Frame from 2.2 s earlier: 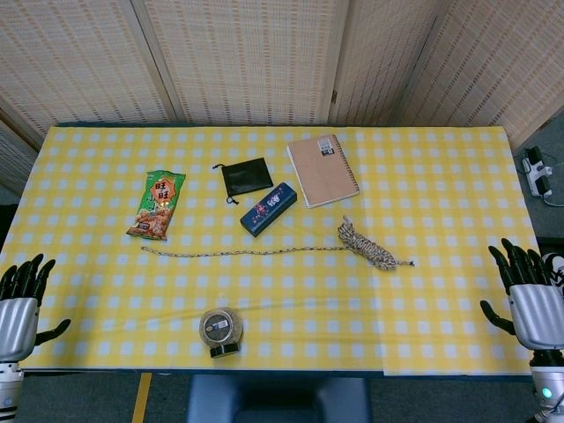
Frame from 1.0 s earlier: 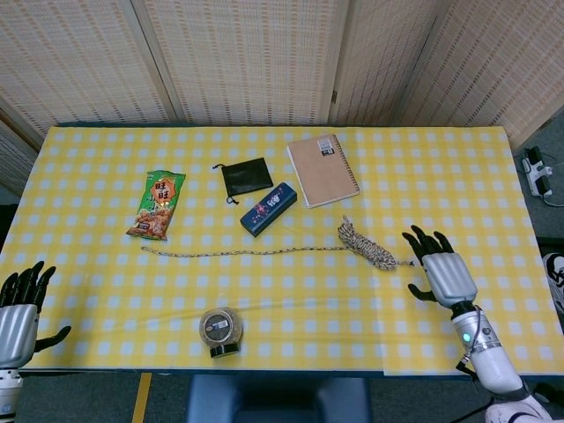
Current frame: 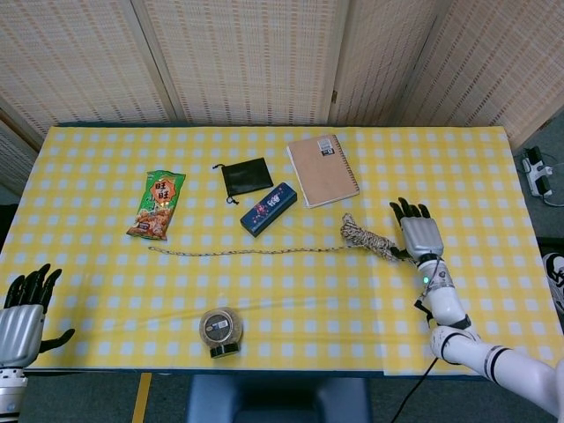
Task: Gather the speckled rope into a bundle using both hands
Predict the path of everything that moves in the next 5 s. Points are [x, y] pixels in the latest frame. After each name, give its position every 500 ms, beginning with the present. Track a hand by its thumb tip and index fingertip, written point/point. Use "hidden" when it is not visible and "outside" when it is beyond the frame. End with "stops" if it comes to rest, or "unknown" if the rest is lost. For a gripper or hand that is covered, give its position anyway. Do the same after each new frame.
speckled rope: [339, 244] [337, 246] [335, 244] [334, 245] [332, 246] [326, 249] [318, 250] stops
left robot hand: [74, 330]/[61, 270] [70, 332]/[56, 271] [69, 333]/[55, 272] [68, 333]/[54, 272] [69, 332]/[56, 271] [82, 316]/[74, 259] [118, 279]/[121, 236] [151, 256]/[156, 234] [161, 255]/[165, 244] [162, 256]/[164, 248] [163, 255]/[164, 249]
right robot hand: [391, 249]/[390, 203] [380, 257]/[377, 212] [370, 257]/[366, 221] [369, 254]/[366, 229] [367, 252]/[366, 233] [360, 251]/[359, 237] [351, 253]/[348, 238] stops

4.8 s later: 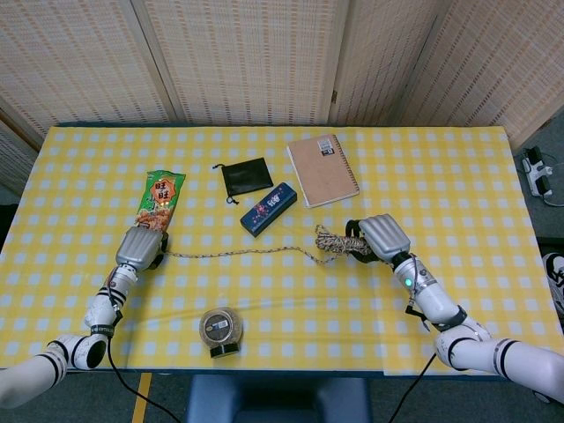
speckled rope: [320, 249] [321, 249] [322, 247] [316, 255] [262, 293] [236, 291] [233, 255] [248, 224] [262, 212] [257, 224] [246, 260]
left robot hand: [162, 256]/[164, 249] [163, 255]/[165, 249] [163, 253]/[165, 248] [154, 242]/[156, 236] [176, 230]/[180, 224] [216, 245]/[219, 239] [201, 269]/[204, 262] [155, 269]/[157, 263] [125, 266]/[127, 260] [130, 264]/[131, 258] [146, 250]/[149, 244]
right robot hand: [351, 251]/[348, 236] [352, 251]/[348, 236] [352, 251]/[349, 235] [341, 259]/[337, 242] [286, 303]/[279, 286] [248, 301]/[243, 283] [238, 263]/[241, 245] [256, 235]/[263, 216] [273, 223]/[281, 201] [269, 238]/[272, 211] [262, 273]/[259, 246]

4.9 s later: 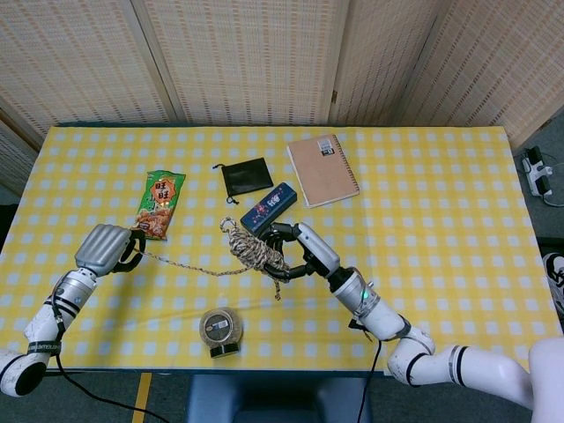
speckled rope: [248, 254] [235, 284] [229, 288] [231, 275] [250, 239] [259, 227] [249, 249] [236, 277] [230, 291] [219, 294] [221, 278]
left robot hand: [140, 256]/[143, 249] [171, 230]/[175, 224] [207, 239]/[211, 233] [224, 254]/[227, 248] [201, 271]/[204, 264] [177, 271]/[180, 264] [170, 263]/[173, 256] [183, 254]/[186, 247] [194, 247]/[197, 241] [204, 248]/[211, 238] [202, 254]/[214, 236]
right robot hand: [265, 267]/[263, 239] [250, 297]/[243, 274] [238, 299]/[234, 278] [236, 285]/[237, 265] [253, 249]/[263, 228] [265, 242]/[272, 219] [260, 263]/[261, 236] [249, 290]/[244, 265] [244, 301]/[236, 279] [234, 306]/[225, 283] [227, 287]/[226, 265]

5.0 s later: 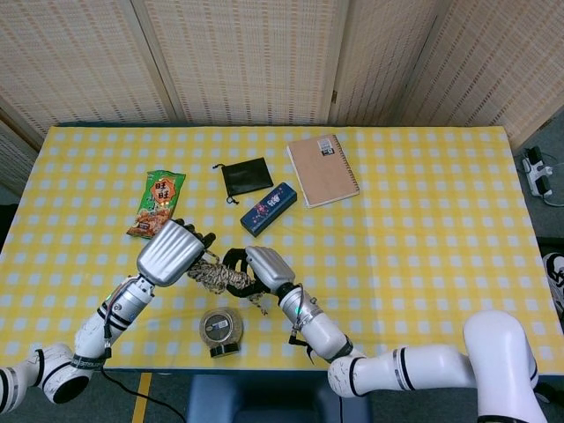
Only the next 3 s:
speckled rope: [221, 278] [221, 255] [222, 240] [225, 234] [234, 226] [249, 217] [282, 222]
left robot hand: [202, 254]/[214, 236] [205, 258]/[212, 247] [205, 260]/[208, 254] [201, 262]/[205, 255] [197, 267]/[206, 244] [182, 263]/[189, 233] [111, 257]/[111, 222]
right robot hand: [227, 287]/[226, 265] [226, 267]/[229, 246] [228, 254]/[232, 233] [233, 249]/[236, 225] [241, 241]/[244, 217] [256, 230]/[259, 206] [290, 236]/[290, 210]

